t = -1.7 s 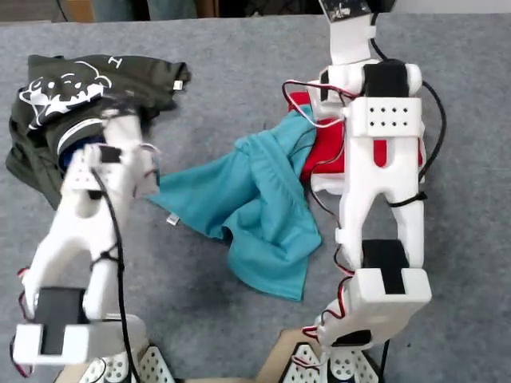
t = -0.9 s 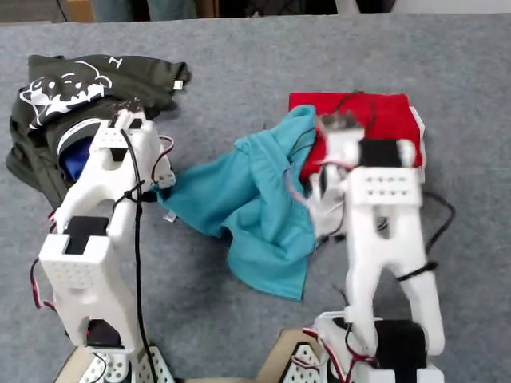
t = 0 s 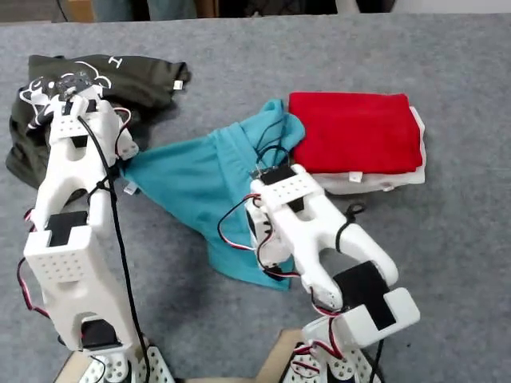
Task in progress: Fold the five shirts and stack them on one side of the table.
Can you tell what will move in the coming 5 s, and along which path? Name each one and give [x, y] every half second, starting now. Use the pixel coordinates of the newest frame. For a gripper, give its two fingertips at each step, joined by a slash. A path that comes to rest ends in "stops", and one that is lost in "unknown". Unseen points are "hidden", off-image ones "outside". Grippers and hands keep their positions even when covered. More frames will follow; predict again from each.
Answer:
teal T-shirt: [229, 188] [229, 188] [229, 188] [229, 187] [231, 176] [230, 154] [225, 128] [230, 149] [240, 199] [246, 229] [246, 228]
left gripper: [126, 164]/[122, 169] [126, 164]/[122, 169] [126, 164]/[122, 169] [122, 160]/[118, 165] [117, 163]/[113, 168] [88, 151]/[82, 155] [43, 123]/[35, 127] [61, 130]/[53, 134] [121, 159]/[114, 164] [155, 181]/[147, 185] [152, 190]/[138, 194]
right gripper: [262, 262]/[281, 278] [252, 262]/[271, 277] [250, 261]/[269, 275] [268, 271]/[281, 275] [293, 231]/[301, 229] [335, 141]/[342, 139] [386, 43]/[396, 42] [376, 37]/[386, 35] [325, 93]/[332, 91] [292, 130]/[299, 128] [288, 141]/[295, 139]

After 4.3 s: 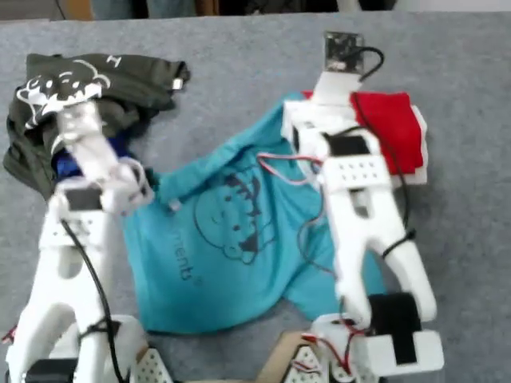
left gripper: [157, 177]/[150, 182] [154, 186]/[141, 190] [154, 198]/[136, 201] [161, 213]/[137, 213] [164, 224]/[137, 223] [156, 218]/[140, 220] [150, 207]/[142, 212] [137, 196]/[131, 201] [121, 186]/[116, 191] [117, 190]/[111, 195] [113, 195]/[107, 199]
right gripper: [294, 126]/[300, 124] [290, 137]/[296, 135] [287, 144]/[294, 141] [287, 144]/[294, 141] [287, 144]/[294, 141] [287, 144]/[294, 141] [286, 146]/[295, 144] [289, 146]/[303, 143] [296, 152]/[315, 148] [304, 193]/[323, 192] [313, 235]/[331, 235]

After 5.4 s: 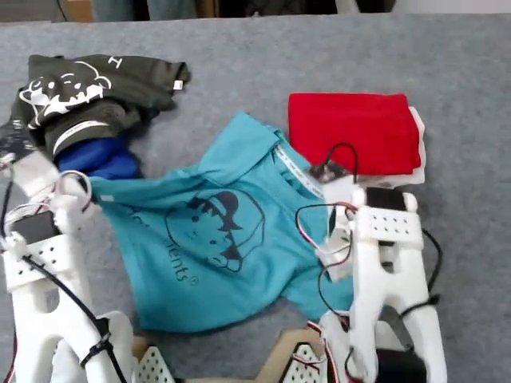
teal T-shirt: [240, 231] [235, 230] [235, 230] [235, 230] [235, 230] [235, 230] [235, 223] [215, 154] [208, 114] [212, 127] [219, 156]
left gripper: [92, 190]/[86, 195] [84, 191]/[79, 197] [85, 193]/[80, 199] [85, 193]/[80, 199] [89, 196]/[84, 201] [89, 196]/[85, 202] [89, 195]/[85, 200] [57, 113]/[49, 117] [18, 99]/[12, 104] [29, 119]/[24, 124] [67, 136]/[61, 141]
right gripper: [327, 267]/[343, 259] [307, 210]/[323, 201] [266, 159]/[283, 153] [246, 151]/[263, 146] [248, 157]/[257, 155] [246, 137]/[253, 135] [244, 106]/[250, 103] [267, 31]/[275, 29] [311, 2]/[321, 1] [316, 17]/[326, 15] [297, 40]/[306, 37]

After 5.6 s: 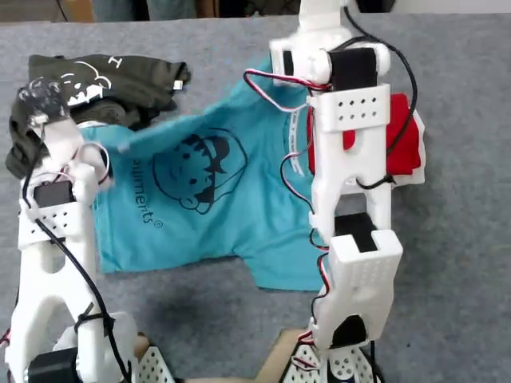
teal T-shirt: [228, 189] [228, 199] [228, 209] [228, 214] [228, 216] [226, 219] stops
left gripper: [109, 156]/[102, 160] [113, 197]/[107, 201] [117, 238]/[111, 242] [119, 252]/[113, 255] [120, 257]/[114, 261] [119, 266]/[113, 270] [117, 268]/[96, 266] [101, 238]/[81, 241] [95, 213]/[76, 216] [89, 187]/[71, 190] [96, 144]/[78, 150]
right gripper: [275, 65]/[283, 62] [298, 142]/[304, 138] [320, 218]/[325, 215] [324, 253]/[330, 249] [328, 272]/[334, 268] [331, 290]/[337, 286] [326, 243]/[342, 233] [257, 196]/[274, 188] [272, 167]/[289, 159] [288, 138]/[305, 131] [290, 132]/[307, 126]

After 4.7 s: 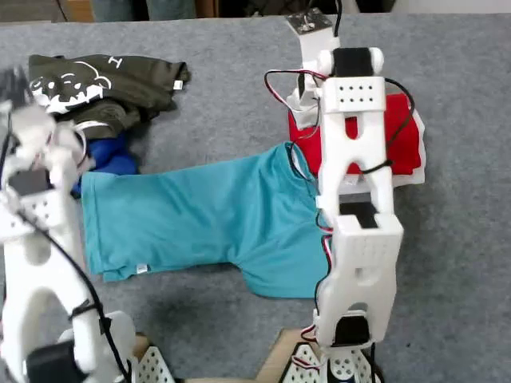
teal T-shirt: [224, 221] [224, 221] [224, 221] [224, 221] [224, 221] [224, 221] [223, 221] [219, 223] [204, 229] [177, 241] [176, 242]
dark green printed T-shirt: [84, 113] [84, 113] [82, 112] [62, 117] [54, 120] stops
royal blue shirt: [96, 160] [96, 163] [80, 166] [32, 180] [12, 187] stops
left gripper: [86, 177]/[69, 180] [93, 152]/[76, 158] [77, 155]/[61, 161] [29, 173]/[18, 183] [19, 177]/[5, 187] [70, 209]/[48, 220] [125, 250]/[97, 262] [119, 254]/[104, 262] [103, 261]/[96, 266] [78, 263]/[70, 271] [84, 233]/[65, 249]
right gripper: [294, 126]/[311, 120] [290, 132]/[307, 126] [290, 132]/[307, 126] [290, 132]/[307, 126] [270, 135]/[287, 129] [272, 134]/[290, 128] [289, 132]/[307, 126] [289, 132]/[307, 126] [289, 132]/[307, 126] [286, 132]/[304, 127] [264, 142]/[282, 138]

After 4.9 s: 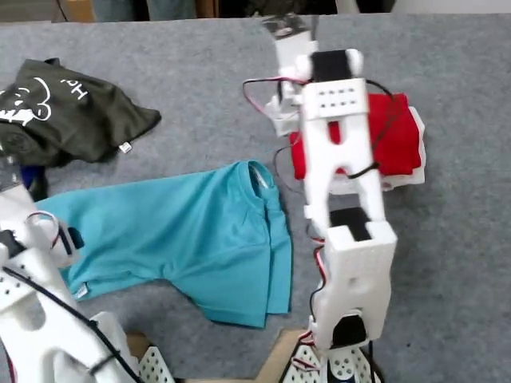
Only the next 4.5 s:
teal T-shirt: [176, 242] [176, 242] [177, 241] [182, 237] stops
left gripper: [82, 243]/[64, 259] [90, 202]/[69, 216] [90, 199]/[73, 214] [88, 197]/[72, 213] [84, 196]/[68, 212] [82, 202]/[66, 216] [75, 209]/[60, 223] [73, 223]/[58, 236] [75, 227]/[60, 239] [76, 227]/[60, 239]
right gripper: [275, 134]/[293, 129] [232, 171]/[248, 167] [239, 180]/[250, 177] [266, 167]/[277, 164] [264, 184]/[278, 179] [280, 208]/[291, 202] [285, 212]/[296, 206] [262, 278]/[273, 265] [258, 309]/[269, 294] [255, 305]/[260, 297]

